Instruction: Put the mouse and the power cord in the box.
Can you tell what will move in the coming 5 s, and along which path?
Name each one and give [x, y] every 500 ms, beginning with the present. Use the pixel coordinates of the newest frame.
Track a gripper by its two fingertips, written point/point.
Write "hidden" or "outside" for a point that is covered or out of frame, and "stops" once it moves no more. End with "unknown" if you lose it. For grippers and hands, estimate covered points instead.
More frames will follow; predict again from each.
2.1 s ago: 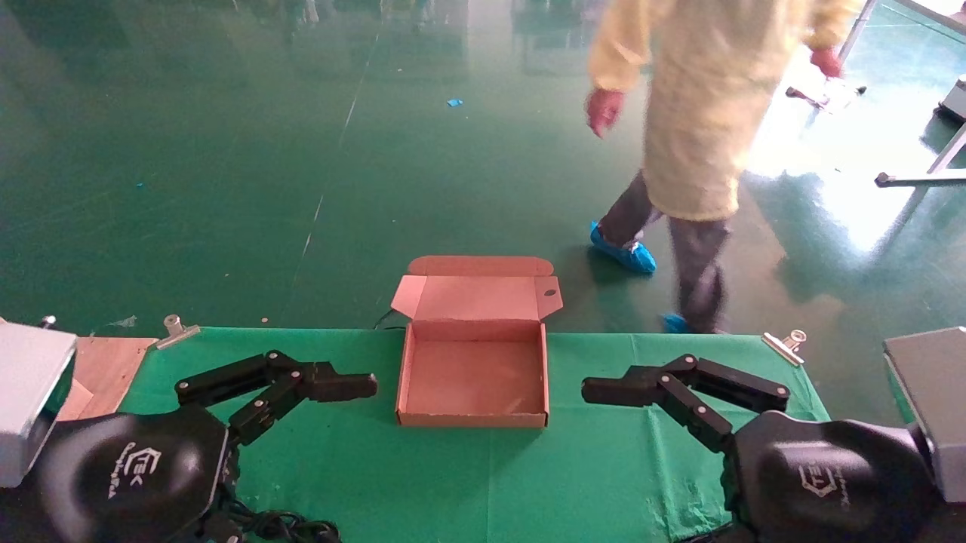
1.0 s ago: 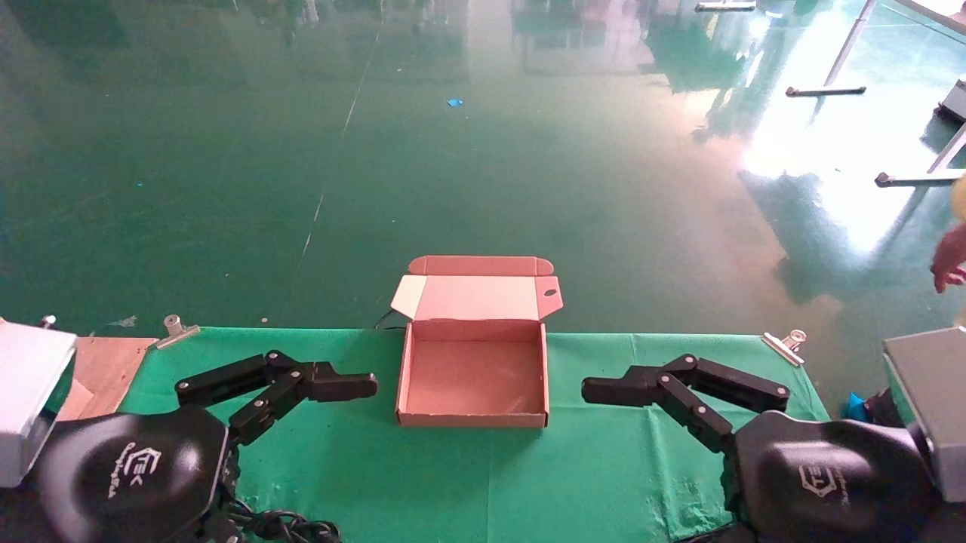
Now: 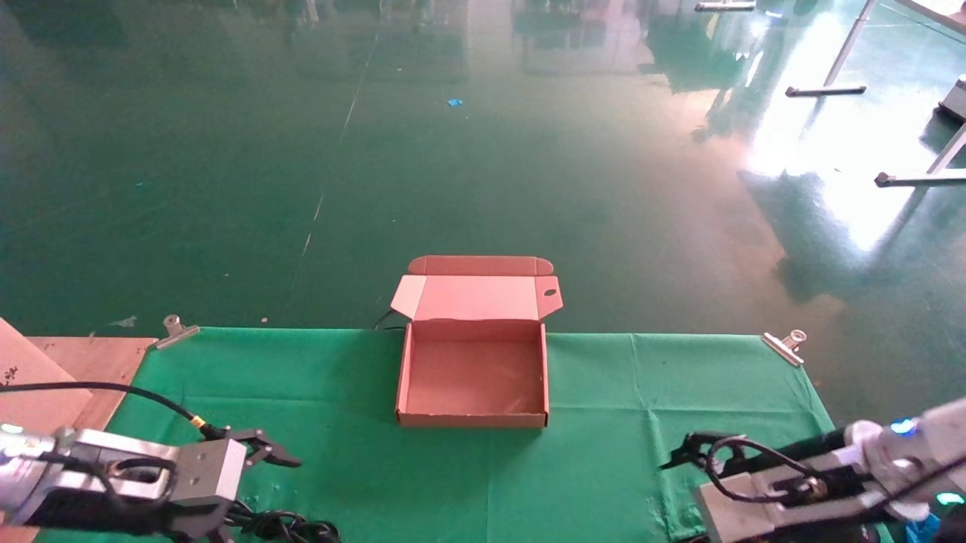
black bundled power cord: [281, 528] [281, 528] [281, 528] [281, 528] [280, 530] [278, 534] [274, 537] [281, 491] [312, 377] [366, 218] [407, 220]
black wired mouse: hidden hidden hidden hidden hidden hidden hidden hidden [631, 410] [537, 272] [556, 275]
robot's left gripper: outside/[308, 467] outside/[286, 482] outside/[290, 486] outside/[289, 491] outside/[288, 502] outside/[284, 528] outside/[277, 534] [273, 516]/[278, 501] [306, 388]/[310, 375] [353, 231]/[355, 218] [400, 234]/[401, 221]
robot's right gripper: outside/[661, 492] outside/[693, 489] outside/[698, 508] outside/[691, 506] outside/[691, 508] outside/[705, 536] outside [695, 500]/[692, 496] [639, 380]/[638, 376] [557, 248]/[556, 244] [554, 217]/[553, 213]

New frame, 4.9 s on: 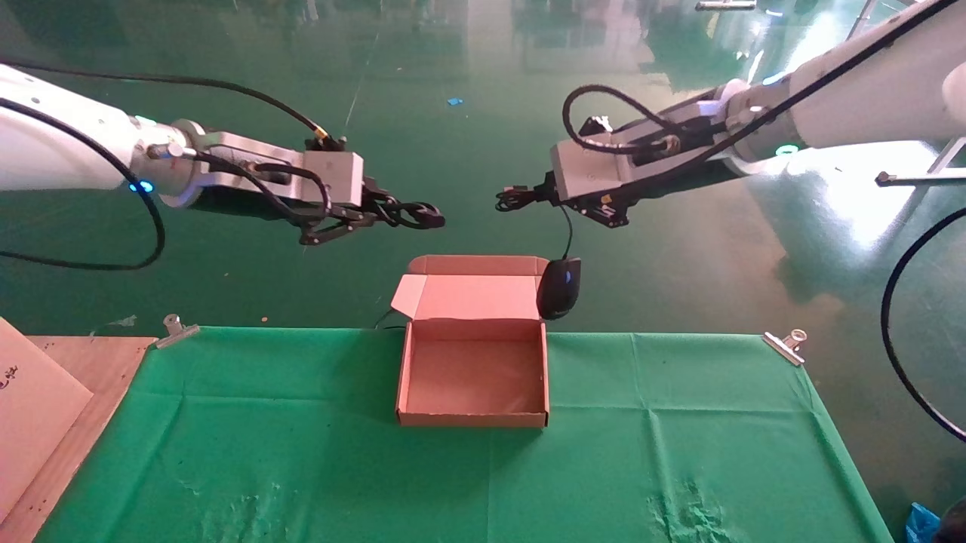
black bundled power cord: [391, 211] [469, 253] [479, 302] [489, 351] [500, 382] [504, 394] stops
black wired mouse: [554, 273] [563, 281] [574, 326] [586, 371] [563, 358] [498, 325] [477, 331] [500, 365] stops
robot's left gripper: [386, 225]/[388, 212] [458, 267]/[458, 255] [477, 327]/[478, 317] [480, 331]/[480, 317] [447, 316]/[438, 285] [363, 294]/[337, 241] [346, 296]/[314, 233] [345, 296]/[313, 233] [351, 297]/[318, 232] [357, 312]/[326, 239] [361, 355]/[338, 268]
robot's right gripper: [551, 218]/[550, 214] [566, 245]/[565, 241] [586, 294]/[585, 290] [587, 312]/[586, 308] [549, 307]/[548, 303] [491, 276]/[490, 273] [483, 335]/[482, 332] [486, 348]/[484, 343] [479, 378]/[476, 356] [473, 416]/[480, 365] [494, 441]/[511, 365]

